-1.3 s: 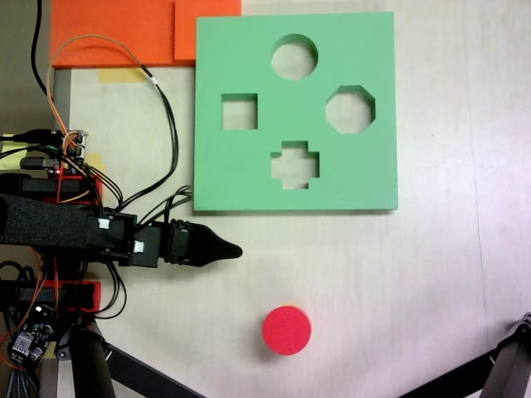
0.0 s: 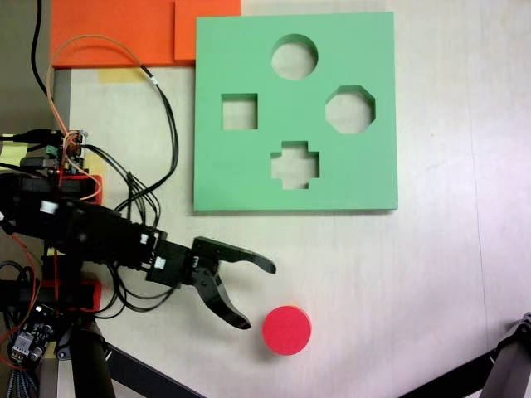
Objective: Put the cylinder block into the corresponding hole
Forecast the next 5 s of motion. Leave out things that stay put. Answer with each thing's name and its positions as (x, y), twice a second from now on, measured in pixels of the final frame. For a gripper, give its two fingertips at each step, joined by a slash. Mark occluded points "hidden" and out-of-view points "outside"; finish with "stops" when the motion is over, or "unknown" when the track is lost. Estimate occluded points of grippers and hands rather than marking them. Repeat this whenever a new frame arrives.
red cylinder block: (287, 330) (287, 330) (289, 320) (296, 272) (290, 189) (265, 55) (287, 41) (297, 36) (295, 40) (297, 42) (294, 47)
gripper: (258, 324)/(271, 278) (268, 347)/(285, 302) (291, 365)/(309, 321) (298, 358)/(314, 317) (325, 174)/(307, 132) (301, 73)/(269, 45) (333, 54)/(302, 27) (328, 52)/(297, 26) (325, 59)/(294, 32) (332, 56)/(302, 30) (320, 78)/(284, 48)

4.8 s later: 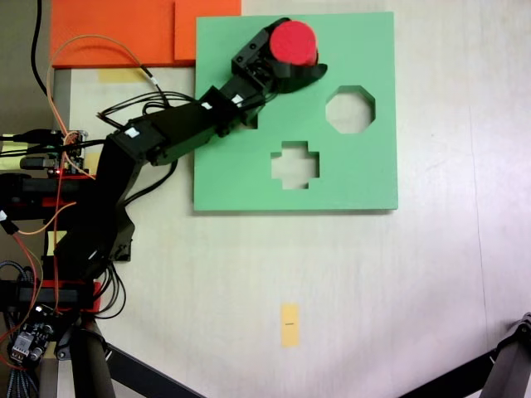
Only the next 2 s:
gripper: (331, 65)/(295, 35) (288, 112)/(266, 89) (260, 251)/(242, 252) (241, 246)/(224, 244) (239, 246)/(221, 244)

